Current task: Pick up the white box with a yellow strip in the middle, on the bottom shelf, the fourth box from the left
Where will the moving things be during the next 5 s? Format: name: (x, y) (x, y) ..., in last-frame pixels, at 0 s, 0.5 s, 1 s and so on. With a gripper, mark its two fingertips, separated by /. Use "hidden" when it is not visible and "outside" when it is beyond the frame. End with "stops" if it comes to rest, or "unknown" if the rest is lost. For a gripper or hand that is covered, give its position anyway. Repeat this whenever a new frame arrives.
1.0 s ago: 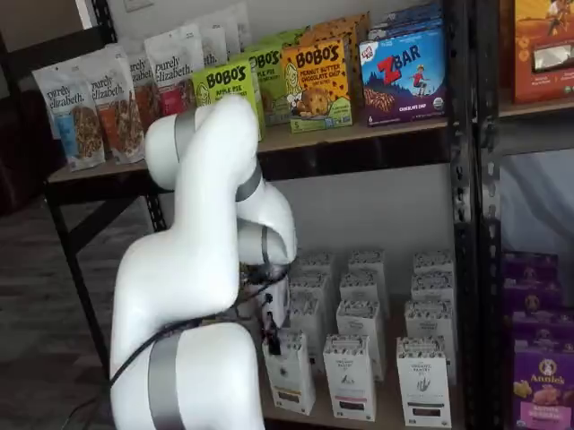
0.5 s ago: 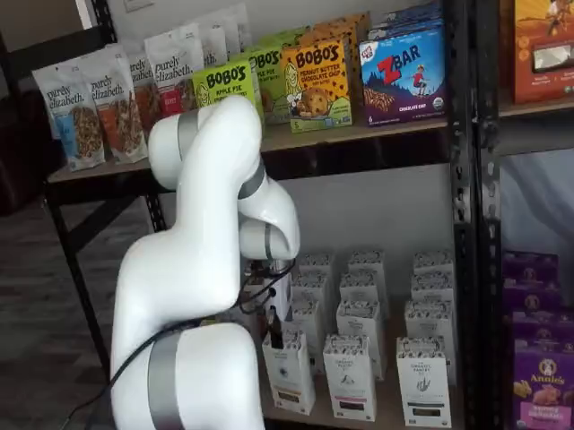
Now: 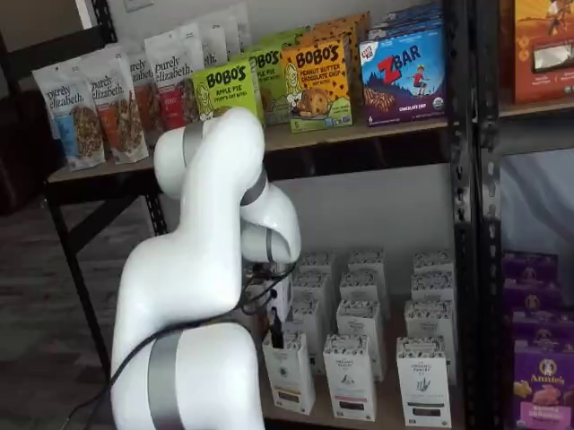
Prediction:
gripper: (278, 338)/(286, 314) (282, 341)/(290, 315) (284, 345)/(292, 320) (284, 353)/(292, 328) (285, 357)/(292, 332) (285, 355)/(291, 336) (286, 354)/(290, 338) (284, 355)/(289, 339) (280, 359)/(285, 343) (277, 358)/(282, 341) (272, 354)/(278, 337)

